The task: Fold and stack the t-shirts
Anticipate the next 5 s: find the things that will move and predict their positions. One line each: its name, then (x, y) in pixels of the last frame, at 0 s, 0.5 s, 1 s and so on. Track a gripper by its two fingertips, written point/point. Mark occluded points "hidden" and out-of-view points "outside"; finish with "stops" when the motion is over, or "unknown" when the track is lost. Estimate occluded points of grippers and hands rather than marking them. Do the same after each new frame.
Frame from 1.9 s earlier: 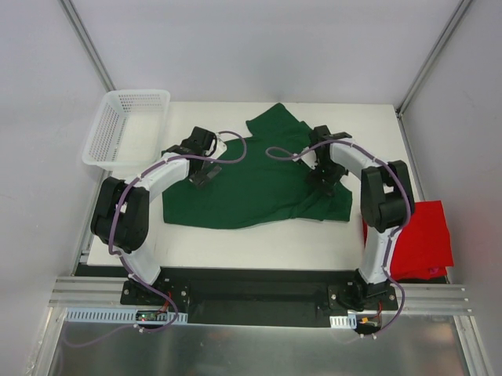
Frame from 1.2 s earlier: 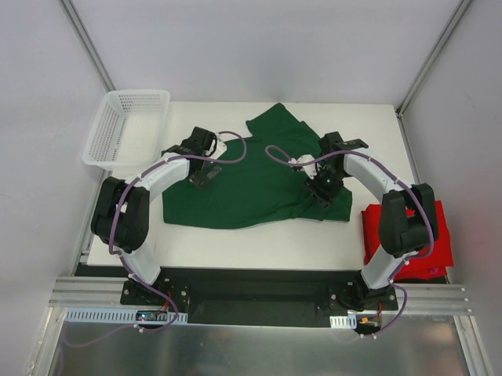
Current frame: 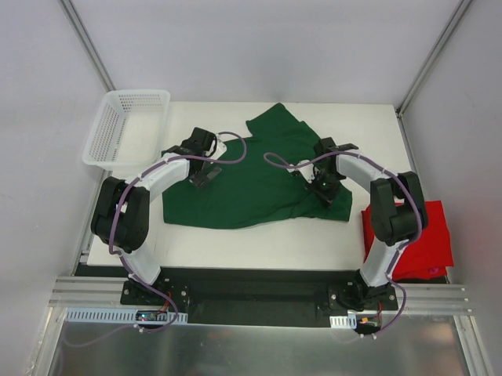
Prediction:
green t-shirt: (260, 175) (260, 176) (261, 177) (262, 179) (262, 179) (262, 179) (262, 179) (262, 180) (263, 183) stops
robot's right gripper: (325, 206)/(326, 205) (326, 212)/(327, 211) (331, 217)/(331, 216) (330, 228)/(331, 225) (327, 247)/(329, 231) (316, 249)/(316, 231) (314, 259)/(313, 237) (312, 264)/(311, 240) (312, 266)/(311, 243) (313, 279)/(310, 260) (313, 282)/(312, 261)

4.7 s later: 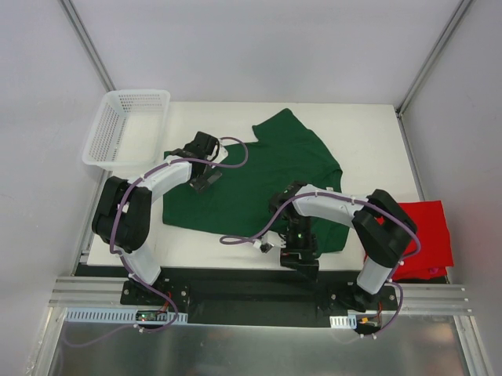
green t-shirt: (264, 186) (264, 186) (264, 186) (264, 186) (267, 179) (273, 175) (279, 178) (277, 176) (272, 172) (271, 169) (273, 166)
robot's left gripper: (178, 165)/(195, 185) (178, 165)/(195, 185) (178, 165)/(195, 185) (178, 165)/(195, 185) (177, 168)/(193, 188) (181, 155)/(195, 176) (193, 136)/(206, 156) (188, 128)/(200, 148) (179, 124)/(190, 143) (178, 123)/(190, 143) (175, 119)/(185, 138)
robot's right gripper: (314, 281)/(312, 262) (310, 277)/(309, 254) (305, 255)/(306, 230) (307, 190)/(320, 169) (311, 172)/(324, 153) (323, 164)/(337, 145) (331, 174)/(347, 155) (328, 179)/(344, 160) (320, 164)/(335, 145) (322, 154)/(334, 135) (328, 160)/(343, 141)

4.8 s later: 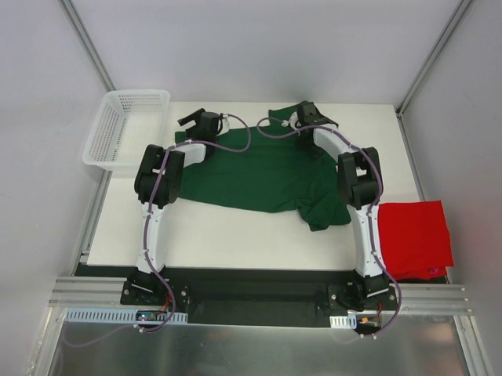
robot's left gripper: (179, 119)/(189, 139) (171, 119)/(189, 140) (177, 191)/(194, 212) (176, 189)/(194, 209) (174, 190)/(193, 210) stops
robot's right gripper: (324, 151)/(336, 131) (325, 163)/(344, 142) (320, 237)/(329, 217) (315, 237)/(320, 215) (316, 240)/(316, 224) (314, 231)/(314, 231) (309, 231)/(309, 228) (310, 246)/(310, 244) (307, 257)/(306, 250) (304, 253)/(302, 246) (301, 247)/(300, 239)

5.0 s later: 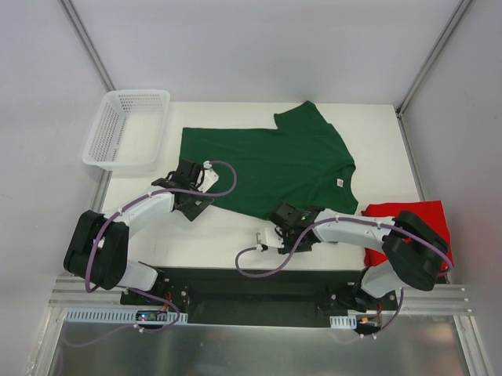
green t-shirt: (275, 169) (275, 169) (275, 169) (276, 170) (278, 179) (279, 190) stops
robot's left gripper: (172, 192)/(191, 211) (172, 192)/(191, 211) (173, 193)/(191, 212) (173, 194)/(191, 214) (173, 194)/(191, 213) (173, 195)/(191, 214) (173, 194)/(191, 214) (174, 171)/(193, 189) (186, 139)/(205, 156) (194, 132)/(210, 150) (192, 119)/(207, 137)
robot's right gripper: (301, 247)/(300, 240) (300, 235)/(299, 227) (300, 228)/(300, 227) (297, 230)/(297, 230) (293, 254)/(293, 254) (267, 259)/(267, 259) (273, 260)/(271, 238) (317, 195)/(334, 178) (335, 184)/(354, 169) (342, 200)/(362, 184) (340, 226)/(354, 205)

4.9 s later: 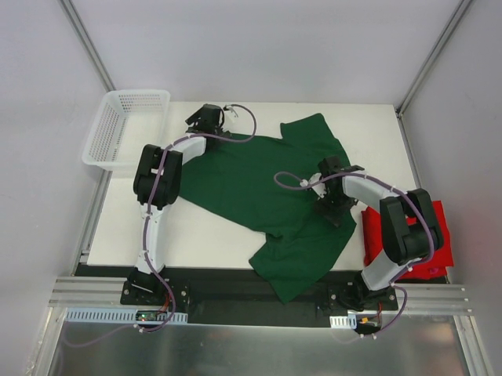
robot's left gripper: (193, 120)/(207, 138) (189, 113)/(204, 131) (184, 110)/(198, 127) (189, 124)/(205, 142) (199, 130)/(213, 148) (198, 124)/(212, 142) (193, 130)/(209, 147) (191, 139)/(207, 157) (215, 142)/(230, 163) (224, 152)/(238, 172) (236, 150)/(248, 171)
robot's right gripper: (339, 224)/(354, 204) (348, 225)/(359, 203) (338, 221)/(352, 200) (323, 230)/(337, 210) (319, 245)/(329, 224) (325, 250)/(332, 227) (317, 243)/(323, 218) (299, 258)/(297, 231) (293, 275)/(286, 250) (291, 278)/(283, 255) (284, 273)/(277, 251)

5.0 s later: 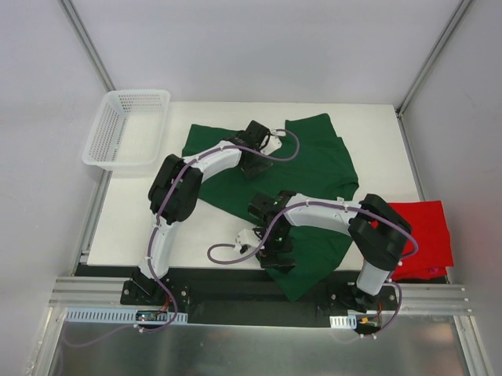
green t-shirt: (282, 190) (282, 188) (279, 189) (275, 191) (273, 193) (279, 189) (289, 182) (296, 176) (296, 176) (295, 174) (292, 174)
robot's left gripper: (236, 150)/(248, 171) (234, 145)/(246, 166) (229, 133)/(241, 154) (213, 150)/(224, 172) (202, 156)/(215, 179) (178, 164)/(193, 187) (156, 167)/(174, 189) (165, 168)/(183, 190) (194, 165)/(210, 185) (202, 164)/(205, 167) (193, 172)/(193, 172)
robot's right gripper: (284, 273)/(277, 251) (287, 279)/(278, 258) (292, 284)/(282, 263) (289, 230)/(290, 206) (309, 195)/(321, 175) (318, 183)/(330, 164) (336, 167)/(347, 146) (342, 163)/(356, 143) (329, 209)/(339, 191) (331, 228)/(339, 210) (325, 234)/(330, 215)

